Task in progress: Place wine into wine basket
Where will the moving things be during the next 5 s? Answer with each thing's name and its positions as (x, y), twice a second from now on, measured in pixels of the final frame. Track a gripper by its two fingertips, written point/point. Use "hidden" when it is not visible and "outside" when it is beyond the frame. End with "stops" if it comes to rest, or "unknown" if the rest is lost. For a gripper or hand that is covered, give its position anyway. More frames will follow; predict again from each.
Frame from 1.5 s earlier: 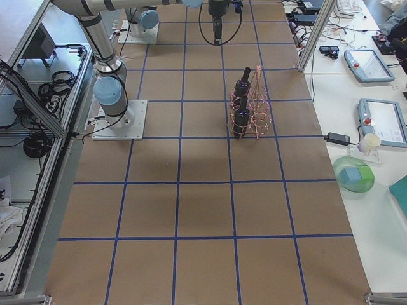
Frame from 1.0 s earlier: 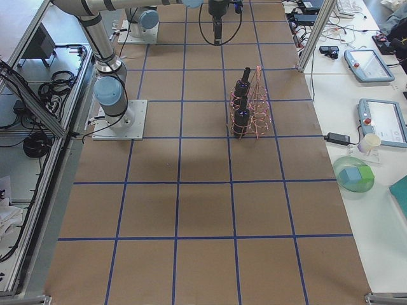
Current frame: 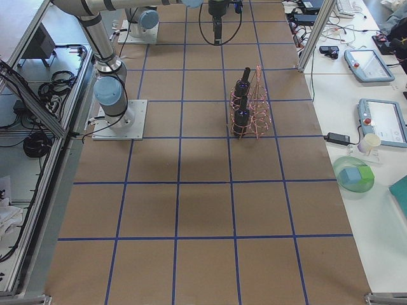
dark wine bottle: hidden hidden hidden hidden (230, 6) (227, 11) (220, 20) (214, 29) (207, 33) (200, 37) (194, 41)
robot's left gripper: outside outside outside outside outside outside (217, 5)/(218, 8) (209, 13)/(209, 16) (199, 20)/(200, 23) (195, 24)/(195, 27) (193, 26)/(193, 29)

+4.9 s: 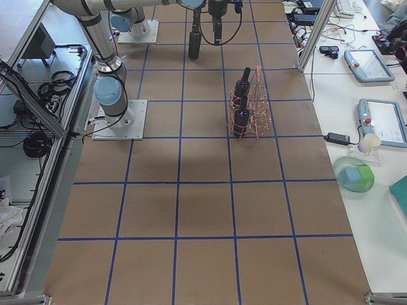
robot's left gripper: (193, 26)/(193, 29) (192, 27)/(192, 30) (193, 24)/(193, 29) (199, 12)/(199, 20) outside outside outside outside outside outside outside
robot's right gripper: (216, 32)/(217, 44) (215, 32)/(217, 44) (215, 32)/(217, 44) (215, 32)/(216, 44) (215, 28)/(216, 41) (212, 15)/(211, 27) (204, 9)/(202, 19) (199, 14)/(197, 23) (194, 21)/(192, 30) stops

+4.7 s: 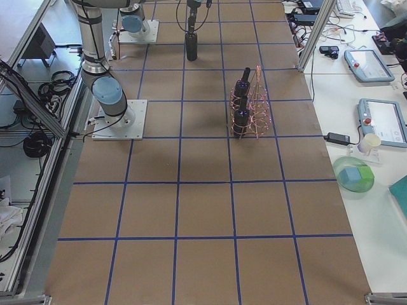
robot's right gripper: (193, 23)/(192, 30) (193, 26)/(192, 28) (193, 26)/(193, 26) (193, 26)/(192, 28) (192, 25)/(191, 30) (192, 25)/(191, 30) (192, 25)/(191, 29) (191, 25)/(191, 29) (191, 25)/(191, 29) (197, 23)/(197, 27) (204, 32)/(204, 36)

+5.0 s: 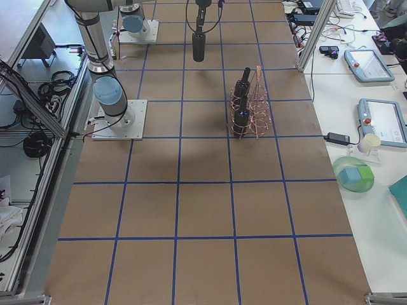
dark wine bottle: (198, 43) (212, 57) (225, 70) (235, 79) (241, 83) (247, 88) (245, 89) (242, 91) (241, 96) (240, 101) (239, 102)
robot's right gripper: (204, 33)/(204, 37) (214, 52)/(214, 57) (226, 55)/(227, 60) (237, 56)/(238, 61) (246, 63)/(248, 67) (248, 67)/(251, 71) (246, 69)/(248, 74) (243, 71)/(246, 75) (241, 77)/(244, 81) (241, 82)/(244, 87) (241, 82)/(245, 88)

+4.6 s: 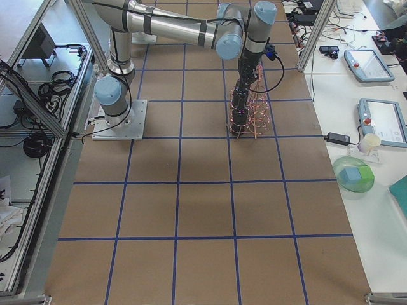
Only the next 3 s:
robot's right gripper: (241, 83)/(244, 87) (240, 79)/(246, 88) (234, 61)/(242, 73) (225, 38)/(230, 50) (221, 27)/(224, 38) (222, 25)/(223, 37) (219, 27)/(218, 40)

